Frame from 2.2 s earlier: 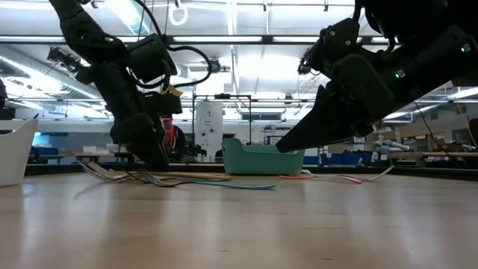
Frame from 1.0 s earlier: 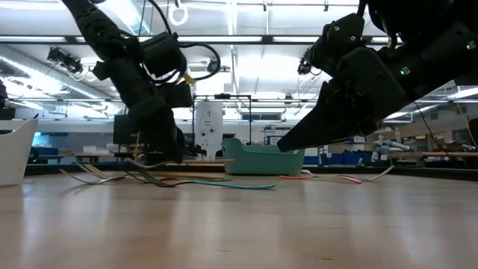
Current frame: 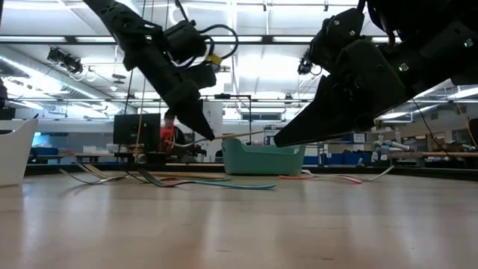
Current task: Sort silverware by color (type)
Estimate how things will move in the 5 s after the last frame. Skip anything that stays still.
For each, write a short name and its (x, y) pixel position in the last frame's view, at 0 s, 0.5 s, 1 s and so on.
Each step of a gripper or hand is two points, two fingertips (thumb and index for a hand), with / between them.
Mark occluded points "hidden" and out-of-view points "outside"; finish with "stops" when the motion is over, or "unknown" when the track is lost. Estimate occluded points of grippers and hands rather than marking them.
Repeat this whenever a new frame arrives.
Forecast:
orange-handled fork: (217, 137) (233, 125) (244, 115) (254, 111) (260, 123) (263, 134) (264, 146) hidden hidden hidden hidden
human hand: outside outside outside outside outside outside (10, 140)/(3, 168) (22, 149)/(9, 185) outside outside outside
robot's left gripper: (213, 138)/(213, 138) (232, 125)/(232, 125) (240, 111)/(240, 112) (254, 110)/(254, 110) (257, 124)/(257, 123) (260, 132)/(260, 132) (257, 144)/(257, 144) (255, 147)/(257, 146) (252, 131)/(255, 130) (255, 114)/(257, 112) (247, 91)/(249, 88)
robot's right gripper: (275, 140)/(276, 142) (276, 140)/(277, 143) (276, 140)/(277, 143) (277, 139)/(277, 141) (281, 135)/(281, 139) (280, 134)/(280, 138) (280, 132)/(280, 136) (279, 130)/(279, 135) (280, 132)/(280, 136) (293, 149)/(293, 152) (315, 159)/(318, 159)

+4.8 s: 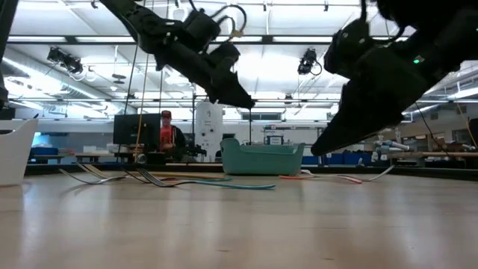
red-handled fork: (332, 176) (332, 176) (332, 176) (332, 176) (332, 176) (332, 176) (332, 176) (332, 177) (330, 175) (321, 168) (324, 173)
robot's left gripper: (251, 106)/(254, 104) (239, 63)/(240, 59) (209, 64)/(207, 60) (190, 60)/(186, 55) (173, 49)/(168, 43) (168, 48)/(164, 42) (151, 45)/(145, 39) (155, 39)/(150, 32) stops
robot's right gripper: (312, 152)/(314, 154) (316, 162)/(321, 161) (319, 165)/(325, 164) (323, 183)/(329, 181) (327, 188)/(333, 187) (328, 189)/(334, 188) (329, 189)/(335, 188) (331, 190)/(332, 190) (331, 182)/(332, 182) (325, 169)/(325, 169) (323, 168)/(324, 168)

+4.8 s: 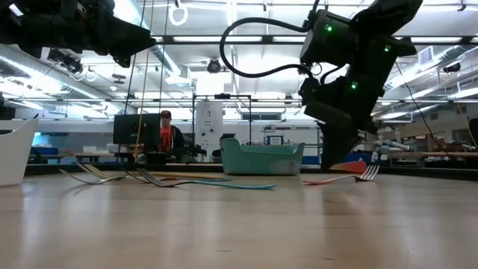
red-handled fork: (321, 167) (329, 181) (329, 181) (329, 179) (330, 172) (333, 163) (345, 129) (365, 99) (390, 71) (409, 47) (450, 40)
robot's left gripper: (155, 41)/(150, 34) (155, 41)/(150, 34) (155, 40)/(150, 33) (155, 40)/(150, 33) (155, 40)/(150, 33) (155, 40)/(150, 33) (155, 40)/(150, 34) (156, 41)/(151, 35) (158, 27)/(155, 22) (154, 6)/(153, 3) outside
robot's right gripper: (324, 169)/(325, 169) (315, 166)/(317, 166) (309, 185)/(318, 184) (312, 188)/(314, 188) (309, 173)/(310, 173) (311, 164)/(312, 164) (321, 128)/(322, 128) (338, 103)/(339, 103) (356, 81)/(357, 82) (377, 56)/(378, 57) (432, 47)/(432, 48)

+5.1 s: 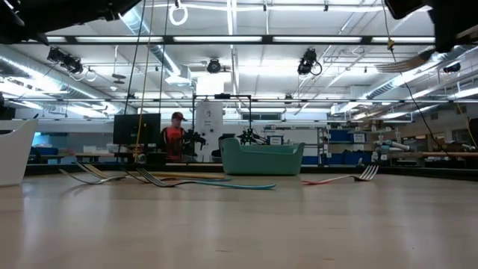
robot's left gripper: outside outside outside outside outside outside outside outside outside outside (158, 17)/(156, 11)
robot's right gripper: (447, 48)/(447, 49) outside outside outside outside outside outside outside outside outside outside

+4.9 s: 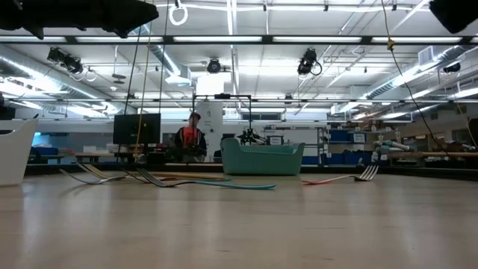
red-handled fork: (343, 177) (343, 177) (343, 177) (343, 177) (343, 177) (343, 177) (343, 177) (343, 177) (346, 177) (350, 177) (353, 177)
robot's left gripper: (158, 14)/(156, 9) (158, 30)/(156, 23) (153, 45)/(149, 37) (141, 48)/(134, 38) (132, 41)/(122, 28) (124, 40)/(113, 26) (130, 44)/(120, 32) (134, 41)/(125, 31) stops
robot's right gripper: outside outside (447, 77)/(449, 80) (411, 85)/(412, 88) (393, 107)/(394, 109) (346, 118)/(345, 119) (325, 138)/(323, 138) (323, 158)/(317, 157) (351, 176)/(342, 174) (361, 167)/(351, 166) (369, 176)/(358, 175)

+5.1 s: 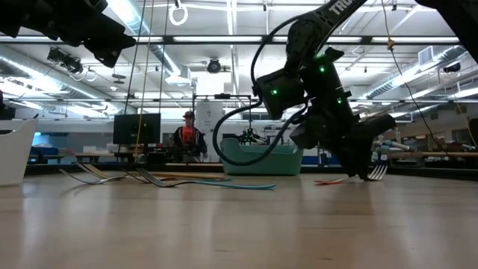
red-handled fork: (353, 177) (353, 177) (356, 177) (361, 177) (352, 161) (347, 141) (350, 113) (355, 80) (370, 49) (430, 28) (465, 47)
robot's left gripper: (134, 42)/(125, 31) (134, 41)/(124, 31) (134, 41)/(124, 31) (134, 41)/(124, 31) (136, 43)/(127, 33) (154, 20)/(153, 17) outside outside outside outside outside
robot's right gripper: (365, 178)/(355, 176) (361, 184)/(353, 183) (359, 184)/(358, 184) (367, 182)/(366, 182) (356, 164)/(355, 164) (347, 142)/(347, 142) (345, 123)/(344, 123) (337, 86)/(336, 86) (356, 50)/(356, 50) (424, 30)/(424, 31) outside

